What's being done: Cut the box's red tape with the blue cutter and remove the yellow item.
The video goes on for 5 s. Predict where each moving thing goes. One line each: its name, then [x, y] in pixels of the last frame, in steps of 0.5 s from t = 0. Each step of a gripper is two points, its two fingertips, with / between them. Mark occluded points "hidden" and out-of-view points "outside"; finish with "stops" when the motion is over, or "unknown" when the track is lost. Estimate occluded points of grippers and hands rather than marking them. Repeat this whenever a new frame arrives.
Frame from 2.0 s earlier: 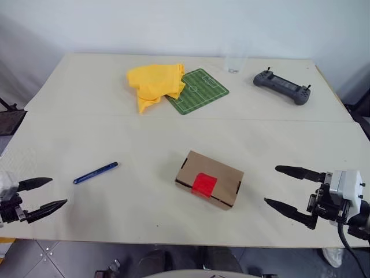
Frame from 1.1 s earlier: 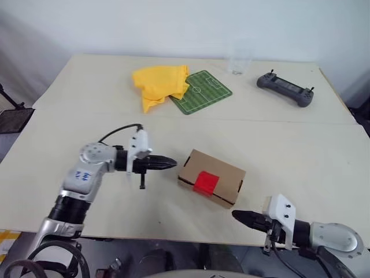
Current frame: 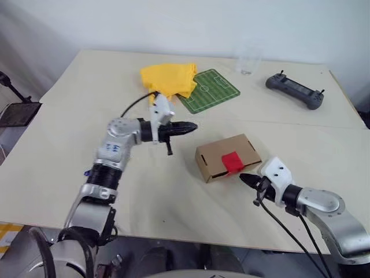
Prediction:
blue cutter: [106, 166] [106, 166] [107, 165] [108, 165] hidden [106, 166] [103, 169] [104, 167] [106, 167] [112, 165] [183, 203]
left gripper: [197, 125]/[197, 127] [205, 156]/[204, 159] [214, 171]/[213, 173] [221, 181]/[220, 184] [155, 159]/[162, 177] [65, 164]/[81, 182] [78, 158]/[86, 179] [92, 160]/[97, 179] [99, 166]/[101, 172] [107, 168]/[107, 171] [175, 201]/[173, 207]
right gripper: [240, 175]/[240, 177] [242, 169]/[241, 171] [246, 161]/[245, 163] [250, 155]/[249, 158] [276, 151]/[266, 169] [251, 155]/[243, 195] [243, 156]/[237, 202] [246, 155]/[238, 200] [247, 151]/[238, 196] [246, 152]/[237, 197] [266, 182]/[258, 217]

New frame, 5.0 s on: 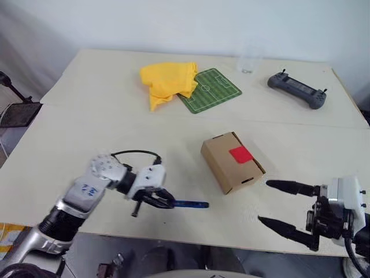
blue cutter: [183, 203] [213, 213] [220, 215] [222, 215] [223, 216] [225, 215] [230, 208] [235, 201] [239, 197] stops
left gripper: [175, 201]/[173, 207] [204, 210]/[203, 215] [210, 212]/[209, 217] [211, 213]/[210, 217] [212, 213]/[211, 218] [214, 212]/[214, 217] [222, 205]/[221, 210] [230, 198]/[228, 203] [235, 193]/[233, 199] stops
right gripper: [266, 182]/[258, 217] [247, 205]/[245, 213] [235, 209]/[234, 214] [231, 210]/[230, 216] [224, 212]/[223, 216] [216, 212]/[216, 215] [223, 206]/[223, 210] [230, 201]/[230, 204] [234, 197]/[233, 200] stops

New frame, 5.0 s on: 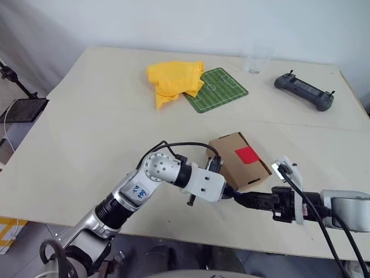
blue cutter: [238, 195] [246, 196] [287, 199] [303, 165] [296, 151] [286, 144] [274, 137] [268, 141] [268, 145] [272, 148] [276, 152]
left gripper: [235, 192]/[232, 197] [236, 186]/[232, 202] [182, 159]/[181, 174] [225, 139]/[225, 143] [233, 145]/[232, 148] [231, 155]/[230, 157] stops
right gripper: [234, 196]/[234, 199] [242, 197]/[242, 200] [290, 203]/[288, 206] [306, 170]/[305, 173] [297, 154]/[296, 157] [286, 147]/[285, 150] [272, 139]/[272, 142] [264, 142]/[263, 145] [265, 148]/[264, 151] [269, 152]/[268, 154] [273, 156]/[272, 158]

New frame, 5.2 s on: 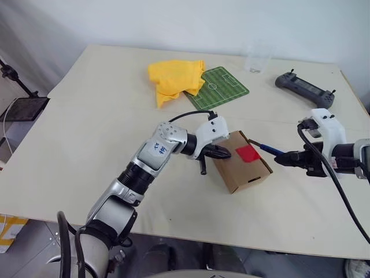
blue cutter: [277, 153] [272, 153] [276, 158] [278, 159] [279, 158] [283, 161] [289, 168] [292, 172] [300, 187] [299, 186] [289, 172]
left gripper: [231, 154]/[230, 156] [231, 153]/[230, 156] [234, 154]/[233, 157] [236, 156]/[235, 158] [238, 157]/[238, 159] [241, 157]/[240, 160] [242, 157]/[241, 159] [242, 157]/[241, 159] [241, 157]/[240, 159] [239, 157]/[239, 159] [237, 156]/[236, 159]
right gripper: [275, 158]/[274, 160] [269, 158]/[269, 160] [274, 165]/[273, 167] [276, 166]/[275, 169] [276, 165]/[276, 168] [278, 171]/[278, 174] [282, 180]/[282, 182] [285, 186]/[285, 189] [292, 202]/[292, 204] [291, 199]/[291, 202] [283, 182]/[283, 185]

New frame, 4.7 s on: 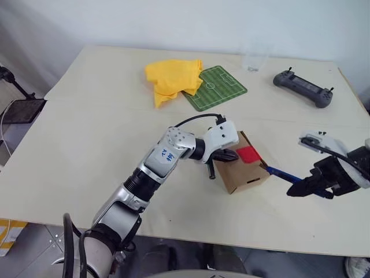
blue cutter: [295, 180] [286, 167] [282, 157] [280, 155] [280, 153] [275, 151] [275, 156] [275, 149] [277, 159] [285, 169] [296, 173]
right gripper: [287, 192]/[287, 195] [281, 177]/[281, 179] [278, 166]/[278, 168] [275, 165]/[275, 167] [275, 163]/[275, 165] [271, 161]/[271, 163] [271, 167]/[271, 169] [268, 159]/[268, 161] [272, 169]/[272, 172] [280, 179]/[279, 182] [291, 184]/[290, 187]

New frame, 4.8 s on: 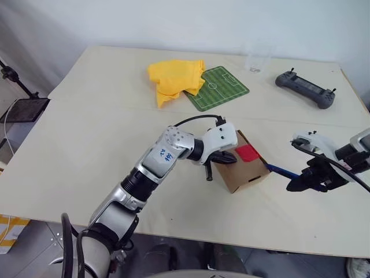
cardboard box with red tape: [239, 162] [241, 161] [240, 161] [237, 160] [237, 162] [229, 167] [221, 166] [222, 169] [220, 177] stops
blue cutter: [292, 176] [301, 167] [308, 166] [311, 175] [312, 175] [311, 176] [312, 176] [311, 175] [311, 175] hidden hidden
left gripper: [237, 160]/[236, 162] [224, 152]/[223, 154] [204, 151]/[204, 153] [186, 160]/[185, 162] [205, 157]/[204, 160] [205, 166]/[204, 168] [199, 170]/[198, 172] [204, 162]/[203, 164] [195, 171]/[194, 174] [212, 169]/[211, 171] [222, 168]/[221, 170]
right gripper: [287, 188]/[286, 190] [297, 179]/[297, 182] [310, 169]/[305, 175] [311, 157]/[300, 169] [264, 157]/[263, 160] [250, 182]/[249, 185] [236, 187]/[236, 189] [239, 165]/[239, 167] [236, 174]/[236, 176] [247, 172]/[237, 178] [256, 171]/[239, 179]

